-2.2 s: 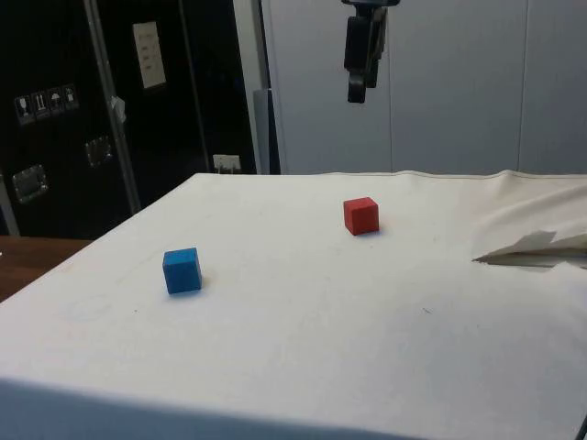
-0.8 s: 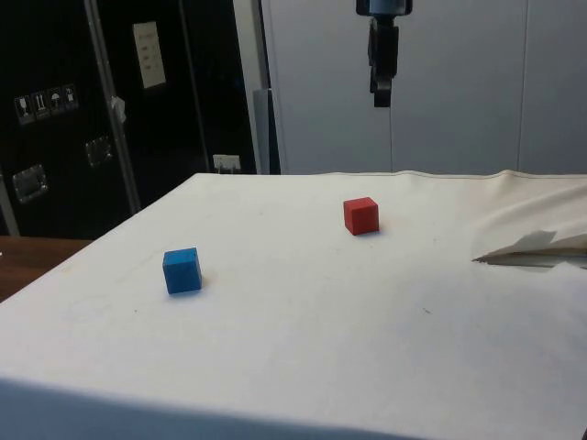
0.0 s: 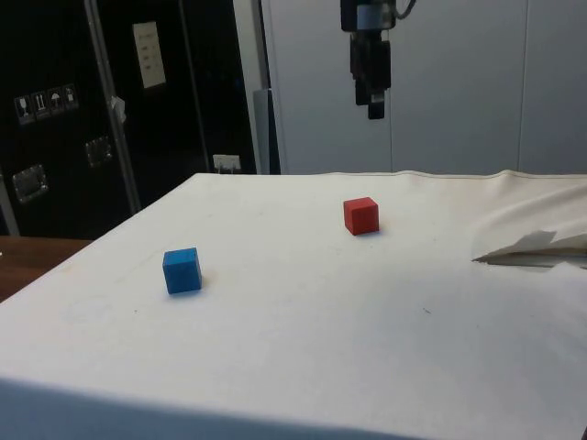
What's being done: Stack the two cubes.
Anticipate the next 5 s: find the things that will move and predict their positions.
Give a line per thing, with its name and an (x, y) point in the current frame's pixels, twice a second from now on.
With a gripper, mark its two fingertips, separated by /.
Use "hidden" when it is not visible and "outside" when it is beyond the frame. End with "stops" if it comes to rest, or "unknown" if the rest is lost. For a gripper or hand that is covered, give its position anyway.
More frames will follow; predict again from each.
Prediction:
robot gripper: (376, 116)/(362, 103) (363, 127)/(347, 114) (363, 139)/(345, 127) (371, 148)/(352, 137) (375, 155)/(354, 145) (374, 165)/(353, 153) (372, 174)/(352, 161) (370, 184)/(353, 170) (368, 193)/(353, 180) (369, 202)/(355, 186) (370, 210)/(356, 192)

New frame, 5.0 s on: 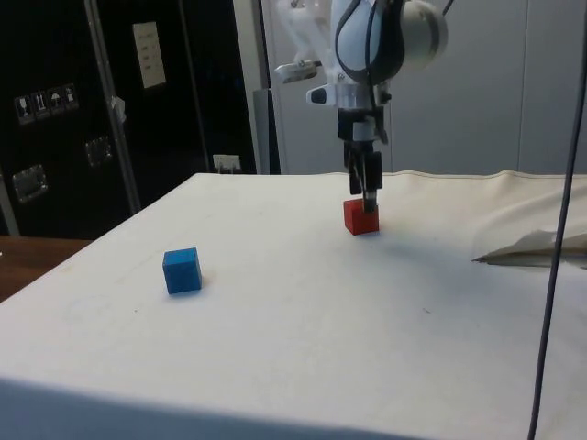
red cube: (361, 216) (361, 216) (361, 216) (362, 217) (357, 211) (343, 195) (329, 177) (316, 157) (298, 135) (276, 133) (250, 136)
robot gripper: (370, 210)/(356, 192) (368, 216)/(355, 198) (366, 222)/(354, 203) (365, 225)/(355, 208) (359, 219)/(352, 205) (345, 203)/(339, 190) (330, 185)/(325, 173) (317, 165)/(314, 153) (298, 142)/(296, 131) (276, 140)/(275, 129) (250, 143)/(250, 132)

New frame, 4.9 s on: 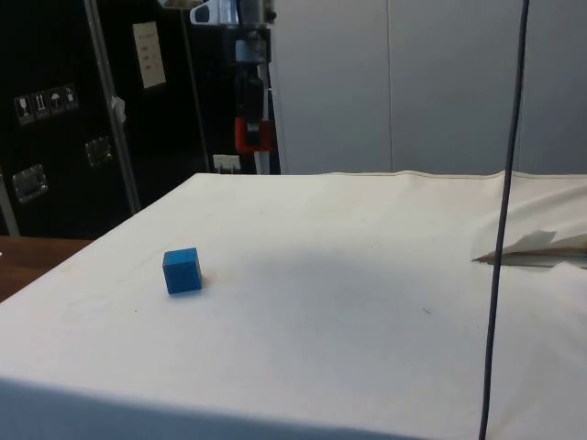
red cube: (253, 136) (238, 138) (216, 141) (188, 152) (165, 169) (150, 190) (154, 210) (161, 227) (167, 235) (169, 239) (170, 241)
robot gripper: (253, 143)/(253, 132) (237, 145)/(238, 134) (215, 148)/(216, 137) (186, 160)/(190, 148) (163, 177)/(167, 164) (147, 199)/(152, 184) (151, 220)/(156, 204) (158, 237)/(162, 220) (164, 244)/(168, 228) (165, 247)/(170, 230) (164, 244)/(171, 224)

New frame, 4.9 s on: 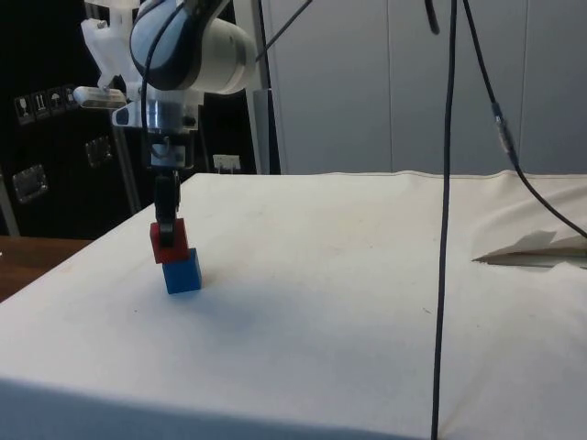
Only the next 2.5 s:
robot gripper: (166, 246)/(172, 225) (157, 236)/(165, 219) (151, 211)/(161, 200) (155, 197)/(165, 189) (161, 185)/(173, 179) (167, 173)/(180, 168)

